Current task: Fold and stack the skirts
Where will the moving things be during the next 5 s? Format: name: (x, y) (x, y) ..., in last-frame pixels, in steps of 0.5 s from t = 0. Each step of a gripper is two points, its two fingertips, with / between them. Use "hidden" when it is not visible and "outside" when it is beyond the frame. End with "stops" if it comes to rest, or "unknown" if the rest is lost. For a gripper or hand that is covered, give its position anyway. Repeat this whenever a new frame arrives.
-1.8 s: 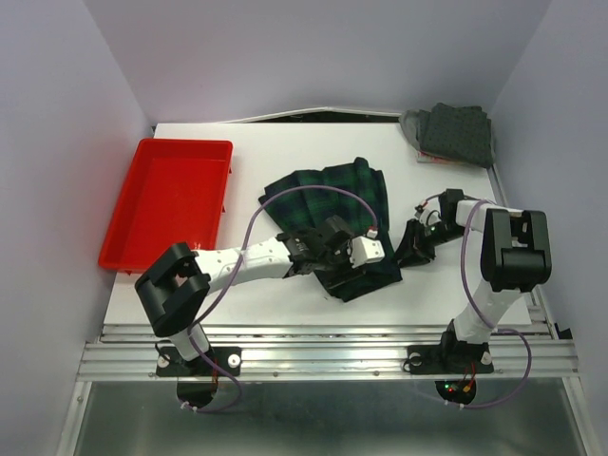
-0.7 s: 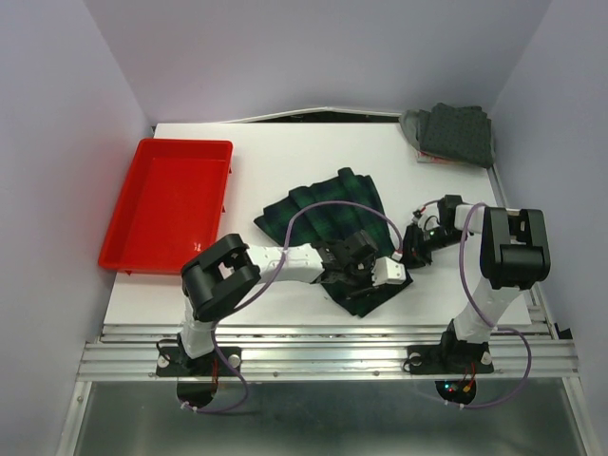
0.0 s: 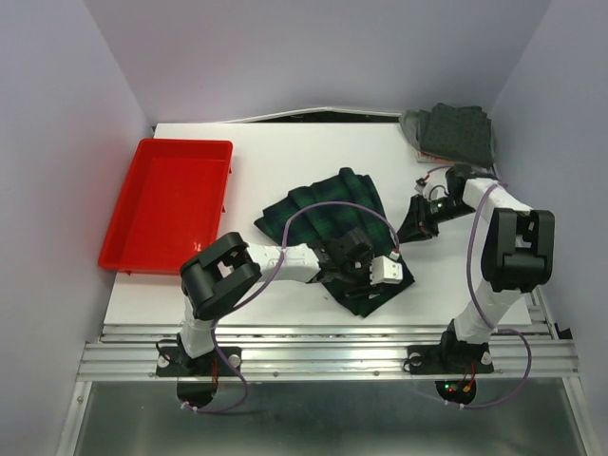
dark green plaid skirt: (340, 237) (340, 237) (340, 237) (340, 237) (340, 230) (340, 224) (338, 219) (335, 213) (333, 209) stops
robot's left gripper: (368, 283)/(369, 297) (368, 282)/(369, 297) (351, 264)/(353, 281) (360, 191)/(366, 197) (372, 205)/(376, 206) (347, 191)/(352, 194) (350, 247)/(351, 248) (345, 276)/(345, 276) (339, 261)/(339, 261) (326, 251)/(331, 257) (332, 253)/(336, 272)
robot's right gripper: (395, 239)/(398, 241) (383, 258)/(385, 260) (388, 272)/(391, 273) (387, 272)/(390, 273) (378, 268)/(382, 271) (366, 263)/(370, 268) (364, 262)/(366, 265) (362, 257)/(363, 259) (361, 246)/(363, 248) (361, 266)/(362, 266) (361, 264)/(363, 266)

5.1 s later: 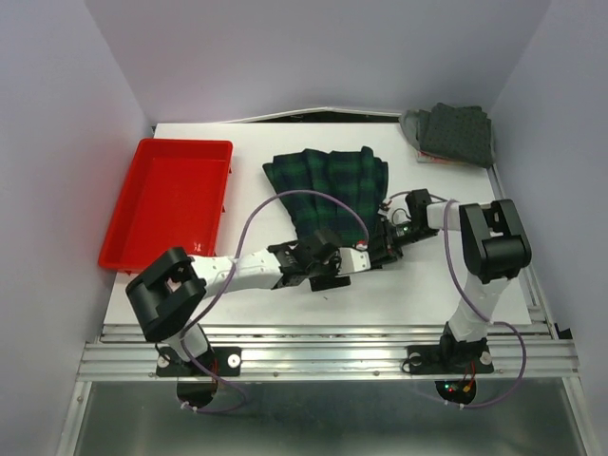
robot's left gripper: (323, 248)/(328, 277) (316, 233)/(322, 265) (317, 224)/(327, 256) (321, 235)/(328, 268) (338, 249)/(342, 282) (338, 245)/(346, 275) (353, 229)/(367, 259) (352, 235)/(365, 263) (330, 238)/(342, 260) (332, 250)/(332, 253) (334, 272)/(335, 275)
robot's right gripper: (362, 261)/(365, 264) (370, 234)/(382, 234) (371, 260)/(390, 266) (367, 262)/(373, 266) (363, 256)/(363, 256) (361, 250)/(361, 250) (361, 248)/(361, 248) (361, 245)/(361, 245) (360, 243)/(360, 243) (360, 244)/(360, 246) (368, 175)/(379, 184)

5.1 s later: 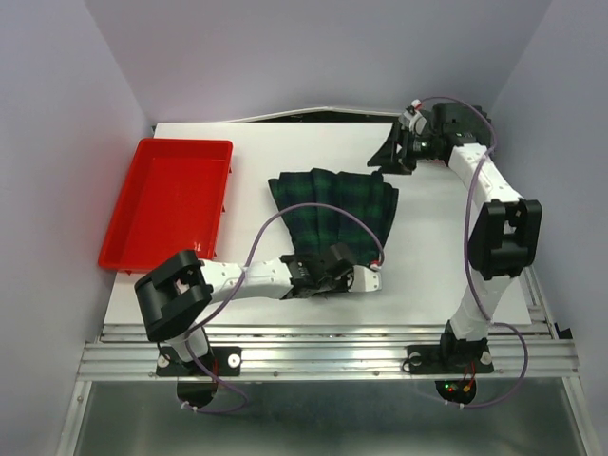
dark green plaid skirt: (335, 218) (338, 238) (340, 256) (338, 259) (336, 255) (335, 257) (329, 249) (328, 247) (326, 250) (323, 255) (323, 256)
robot's left gripper: (336, 275)/(336, 279) (340, 289)/(340, 293) (348, 280)/(347, 284) (339, 258)/(338, 262) (341, 242)/(340, 246) (334, 227)/(331, 254) (324, 205)/(326, 236) (320, 197)/(325, 227) (310, 194)/(321, 217) (302, 221)/(315, 233) (286, 212)/(303, 226)
robot's right gripper: (368, 164)/(378, 170) (337, 208)/(341, 207) (333, 239)/(334, 238) (328, 253)/(330, 252) (326, 255)/(327, 254) (325, 252)/(325, 251) (322, 222)/(324, 222) (331, 206)/(334, 205) (328, 220)/(330, 220) (328, 224)/(329, 224) (328, 225)/(329, 226)

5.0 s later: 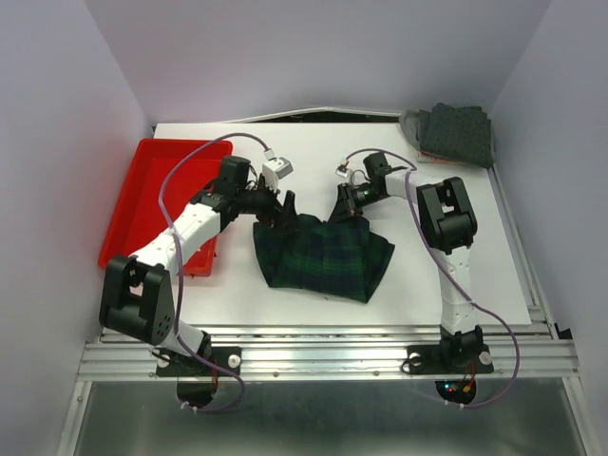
dark green plaid skirt: (323, 256) (323, 257) (323, 258) (323, 255) (323, 254) (325, 251) (326, 248) (328, 246) (326, 237) (326, 221) (327, 222)
robot's left gripper: (287, 213)/(304, 227) (292, 233)/(306, 242) (305, 231)/(305, 231) (310, 219)/(310, 219) (311, 221)/(311, 221) (313, 224)/(313, 224) (313, 223)/(313, 223) (314, 223)/(314, 223) (296, 214)/(315, 218) (277, 164)/(295, 182) (313, 208)/(326, 217)
robot's right gripper: (328, 226)/(329, 226) (329, 229)/(329, 229) (329, 236)/(329, 236) (328, 237)/(328, 237) (327, 240)/(327, 240) (329, 232)/(330, 232) (368, 167)/(376, 169) (329, 248)/(335, 253) (335, 244)/(340, 247) (338, 215)/(349, 214) (334, 220)/(343, 225)

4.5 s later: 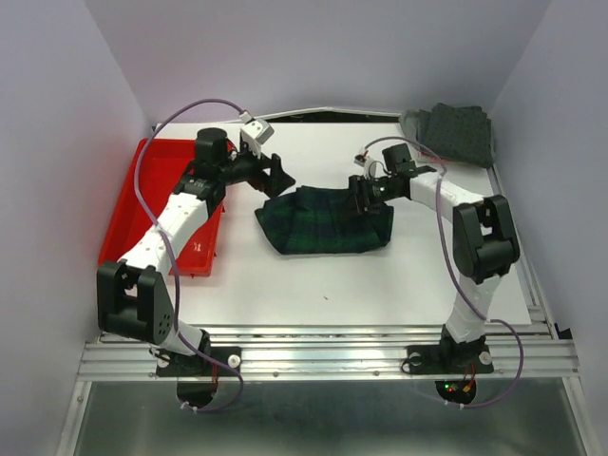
robot's left gripper: (277, 165)/(296, 182) (310, 203)/(324, 214) (312, 233)/(326, 231) (308, 223)/(322, 228) (324, 199)/(336, 204) (356, 213)/(365, 241) (356, 239)/(356, 266) (354, 247)/(353, 258) (356, 245)/(355, 253) (357, 234)/(358, 239) (354, 224)/(358, 251)
robot's right gripper: (338, 217)/(348, 217) (334, 217)/(344, 221) (339, 235)/(347, 244) (350, 221)/(358, 229) (357, 209)/(370, 215) (388, 219)/(405, 236) (381, 236)/(393, 258) (377, 235)/(387, 256) (361, 233)/(371, 251) (352, 224)/(362, 239) (356, 230)/(357, 232)

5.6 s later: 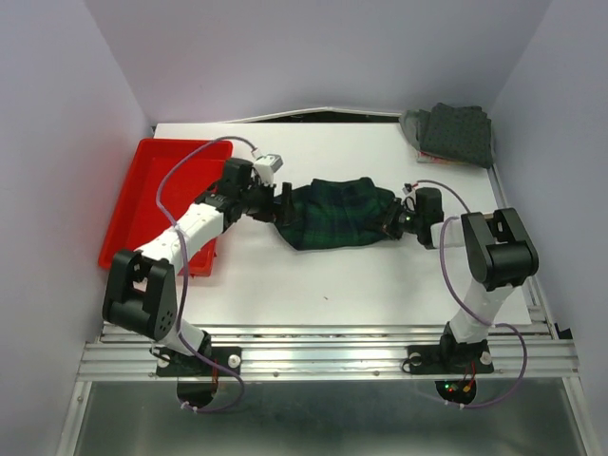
dark green plaid skirt: (337, 215) (336, 203) (337, 202) (349, 188) (378, 155) (412, 119) (438, 116) (445, 110) (449, 108) (454, 115) (458, 120)
robot's left gripper: (277, 212)/(300, 218) (284, 234)/(305, 226) (297, 236)/(317, 227) (319, 221)/(319, 221) (359, 179)/(360, 179) (397, 141)/(398, 141) (383, 145)/(403, 150) (367, 153)/(386, 157) (364, 146)/(383, 151) (363, 152)/(380, 156) (353, 147)/(371, 151)
robot's right gripper: (365, 225)/(366, 226) (366, 215)/(368, 216) (366, 213)/(368, 214) (371, 203)/(373, 204) (411, 156)/(414, 156) (456, 112)/(459, 113) (472, 126)/(475, 127) (477, 118)/(479, 119) (502, 103)/(504, 104) (492, 131)/(497, 135) (485, 135)/(504, 152)

